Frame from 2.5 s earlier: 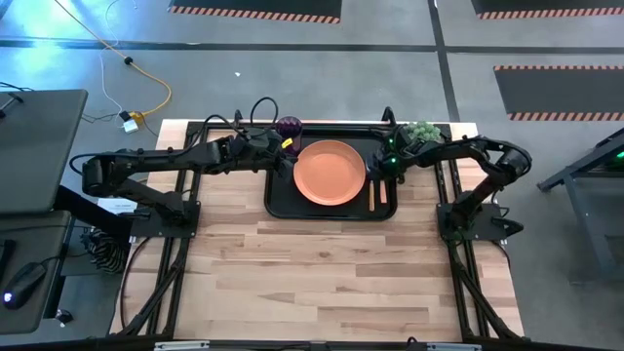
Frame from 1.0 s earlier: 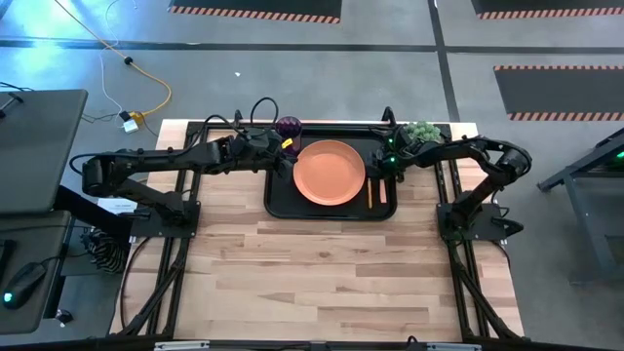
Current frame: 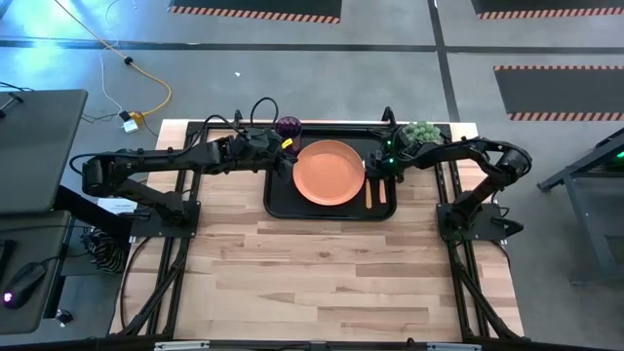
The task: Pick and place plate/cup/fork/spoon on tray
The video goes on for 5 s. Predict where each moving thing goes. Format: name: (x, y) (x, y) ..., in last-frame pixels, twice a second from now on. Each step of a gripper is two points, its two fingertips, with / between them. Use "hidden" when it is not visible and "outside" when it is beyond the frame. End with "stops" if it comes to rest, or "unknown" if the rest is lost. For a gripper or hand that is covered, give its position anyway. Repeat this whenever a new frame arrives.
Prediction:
orange-handled spoon: (368, 181) (371, 180) (375, 178) (382, 176) (385, 170) (383, 170) (378, 169) (376, 167) (375, 170) stops
robot's right gripper: (364, 176)/(366, 177) (365, 174)/(366, 174) (373, 173)/(373, 173) (382, 161)/(382, 161) (384, 158)/(384, 158) (378, 167)/(378, 167) (377, 167)/(377, 167) (374, 156)/(374, 156) (373, 162)/(373, 162) stops

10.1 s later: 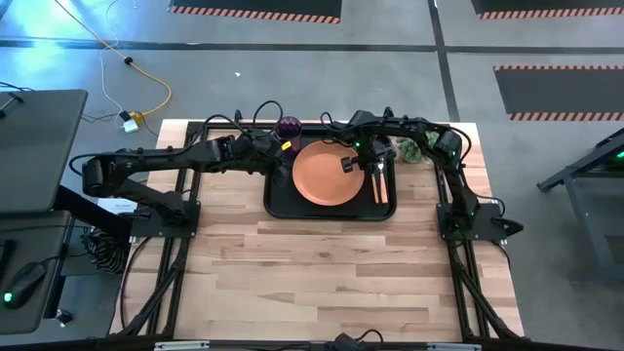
robot's right gripper: (371, 172)/(372, 172) (371, 171)/(371, 170) (373, 169)/(373, 168) (371, 169)/(373, 168) (369, 170)/(375, 169) (372, 159)/(378, 158) (372, 161)/(378, 159) (371, 172)/(377, 171) stops

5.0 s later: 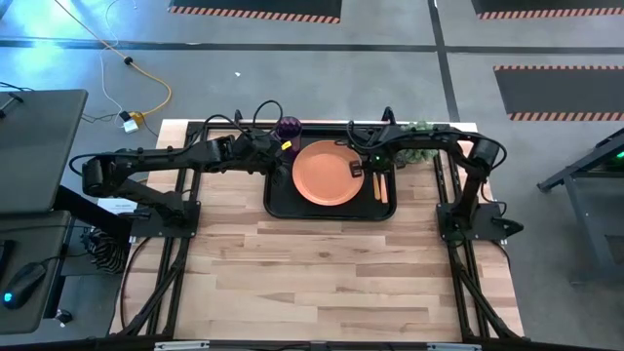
robot's left gripper: (290, 163)/(291, 165) (290, 163)/(291, 165) (290, 163)/(291, 165) (290, 163)/(291, 165) (290, 164)/(291, 165) (290, 164)/(291, 165) (290, 164)/(291, 165) (290, 164)/(291, 165) (291, 164)/(292, 166) (265, 172)/(265, 174) (242, 184)/(241, 186)
robot's right gripper: (370, 175)/(375, 174) (368, 177)/(374, 176) (369, 179)/(375, 178) (369, 177)/(375, 176) (372, 178)/(378, 178) (370, 181)/(376, 181) (369, 183)/(375, 182) (370, 181)/(376, 180) (362, 161)/(367, 160) (341, 155)/(345, 153) (332, 148)/(335, 146)

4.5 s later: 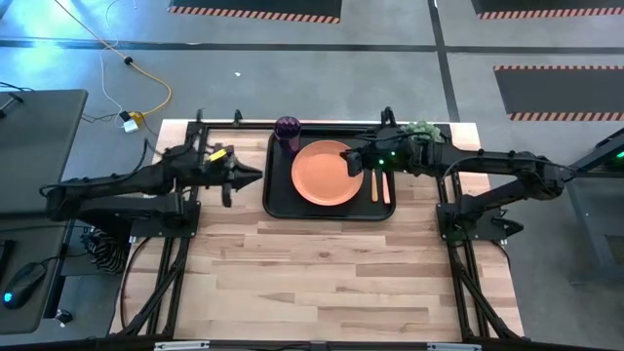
robot's left gripper: (265, 172)/(265, 174) (242, 184)/(241, 186) (242, 192)/(241, 194) (246, 182)/(246, 183) stops
robot's right gripper: (341, 155)/(345, 153) (332, 148)/(335, 146) (332, 144)/(335, 142) (346, 141)/(348, 137) (413, 137)/(415, 132) (415, 166)/(414, 160) (398, 172)/(400, 167) (391, 192)/(391, 187) (393, 215)/(391, 210) stops

